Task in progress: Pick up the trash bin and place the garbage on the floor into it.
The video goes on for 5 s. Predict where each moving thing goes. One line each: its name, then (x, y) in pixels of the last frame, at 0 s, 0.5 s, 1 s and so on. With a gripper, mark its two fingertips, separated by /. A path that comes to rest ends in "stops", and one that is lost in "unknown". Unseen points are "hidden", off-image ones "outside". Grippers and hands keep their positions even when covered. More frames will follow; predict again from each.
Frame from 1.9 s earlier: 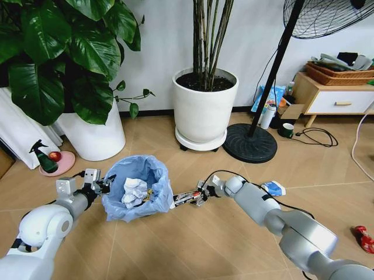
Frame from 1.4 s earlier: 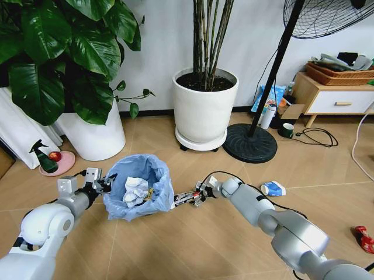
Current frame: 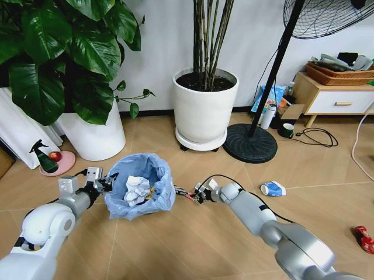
trash bin with blue liner: (140, 187) (142, 189) (144, 190) (153, 186) (163, 177) (166, 173) (166, 173) (163, 176) (160, 179) (156, 183) (155, 187)
black and white snack wrapper: (180, 191) (187, 160) (194, 129) (173, 117) (149, 126) (150, 147) (160, 174) (159, 183) (156, 187) (152, 191) (151, 195)
robot's left gripper: (117, 175)/(117, 175) (118, 178)/(118, 178) (121, 179)/(121, 179) (133, 173)/(134, 173) (146, 163)/(146, 163) (146, 159)/(146, 159) (145, 159)/(146, 159) (142, 162)/(142, 162) (134, 168)/(134, 168) (133, 170)/(134, 170) (133, 174)/(134, 174)
robot's right gripper: (191, 196)/(191, 196) (199, 178)/(199, 178) (210, 144)/(210, 144) (182, 124)/(182, 124) (160, 143)/(160, 143) (164, 148)/(158, 154) (180, 134)/(165, 147) (224, 133)/(208, 143) (243, 140)/(225, 148) (256, 147)/(237, 153) (266, 156)/(246, 161)

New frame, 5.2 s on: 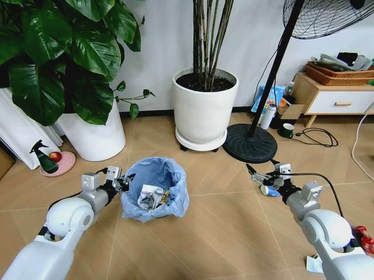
blue and white paper cup: (273, 188) (273, 188) (273, 188) (273, 188) (273, 188) (273, 188) (273, 188) (272, 188) (271, 188) (272, 187) (261, 170)
robot's right gripper: (269, 160)/(248, 165) (276, 163)/(256, 167) (277, 163)/(256, 166) (289, 178)/(270, 178) (288, 185)/(270, 186) (277, 187)/(260, 188) (273, 187)/(257, 188) (275, 190)/(261, 191) (270, 189)/(265, 189) (269, 190)/(268, 190) (268, 175)/(266, 175)

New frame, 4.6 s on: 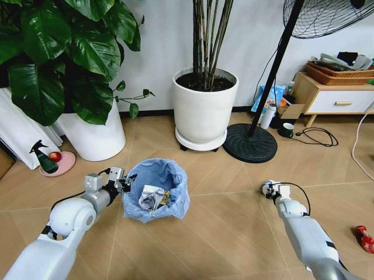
blue and white paper cup: (272, 187) (257, 163) (229, 142) (174, 141) (160, 163) (166, 185) (166, 191) (166, 192) (167, 194) stops
light blue face mask: (318, 264) (318, 264) (318, 264) hidden hidden hidden hidden (318, 264) (318, 264) (318, 264) (312, 250)
robot's right gripper: (270, 189)/(269, 189) (259, 164)/(258, 164) (227, 144)/(225, 144) (176, 143)/(175, 144) (163, 169)/(162, 171) (169, 168)/(159, 176) (206, 146)/(188, 155) (256, 155)/(234, 160) (278, 177)/(255, 180) (283, 177)/(259, 180) (282, 179)/(258, 182)

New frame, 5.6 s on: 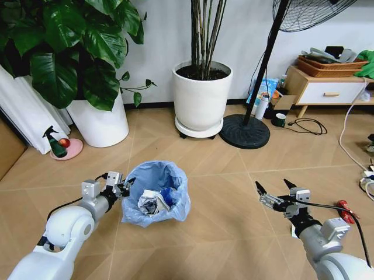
trash bin with blue liner: (156, 193) (157, 196) (157, 197) (157, 197) (157, 197) stops
black and white snack wrapper: (153, 202) (153, 205) (153, 206) stops
blue and white paper cup: (168, 196) (168, 199) (168, 200) stops
crumpled brown and white paper: hidden (306, 272) (295, 243) (281, 241) (266, 239) (251, 240) (247, 240) stops
light blue face mask: (303, 231) hidden (285, 191) (273, 190) (262, 189) (250, 190) (245, 190) stops
robot's left gripper: (134, 180)/(134, 180) (134, 182)/(134, 183) (135, 184)/(135, 184) (134, 183)/(135, 183) (135, 184)/(135, 184) stops
robot's right gripper: (282, 180)/(258, 183) (282, 181)/(258, 183) (283, 183)/(259, 185) (284, 184)/(260, 186) (285, 184)/(261, 185) (286, 184)/(262, 186) (288, 198)/(265, 202) (262, 213)/(246, 222) (257, 229)/(242, 238) (252, 233)/(240, 240) (248, 235)/(244, 237)

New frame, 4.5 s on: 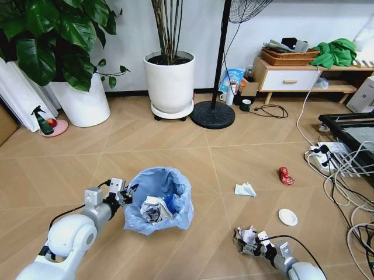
trash bin with blue liner: (159, 201) (159, 199) (159, 199) (160, 196) (164, 195) (170, 191) (171, 188) (168, 188) (165, 188) stops
black and white snack wrapper: (155, 209) (155, 208) (155, 207) (156, 205) (160, 203) (166, 199) (167, 197) (165, 197) (162, 198) (162, 199) (163, 201)
blue and white paper cup: (171, 203) (171, 202) (171, 201) (171, 199) (175, 199) (181, 195) (182, 194) (179, 194) stops
crumpled brown and white paper: (247, 240) (247, 239) (252, 217) (250, 174) (205, 154) (172, 168) (163, 181) (160, 182) stops
robot's left gripper: (137, 186)/(137, 186) (137, 185)/(137, 185) (138, 184)/(138, 184) (138, 182)/(138, 182) (143, 180)/(143, 180) (152, 176)/(152, 176) (152, 174)/(152, 174) (150, 174)/(151, 174) (144, 174)/(144, 174) (145, 175)/(145, 175) (146, 176)/(147, 176)
robot's right gripper: (252, 233)/(240, 240) (248, 235)/(244, 237) (251, 225)/(251, 225) (247, 171)/(247, 171) (213, 146)/(213, 146) (173, 167)/(173, 167) (175, 175)/(169, 182) (188, 160)/(174, 173) (250, 147)/(231, 152) (285, 183)/(266, 184) (282, 185)/(264, 187)

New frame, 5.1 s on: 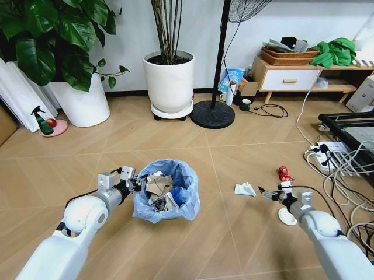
light blue face mask: (245, 190) (245, 190) (245, 190) (246, 187) (246, 182) (246, 176) (237, 160) (209, 144) (173, 157) (165, 185) (171, 174)
robot's right gripper: (276, 184)/(259, 187) (261, 187)/(246, 190) (255, 184)/(241, 188) (250, 187)/(242, 189) (246, 190)/(246, 190) (250, 182)/(250, 182) (244, 158)/(244, 158) (215, 143)/(215, 143) (176, 153)/(176, 153) (168, 182)/(167, 184) (179, 168)/(170, 179)

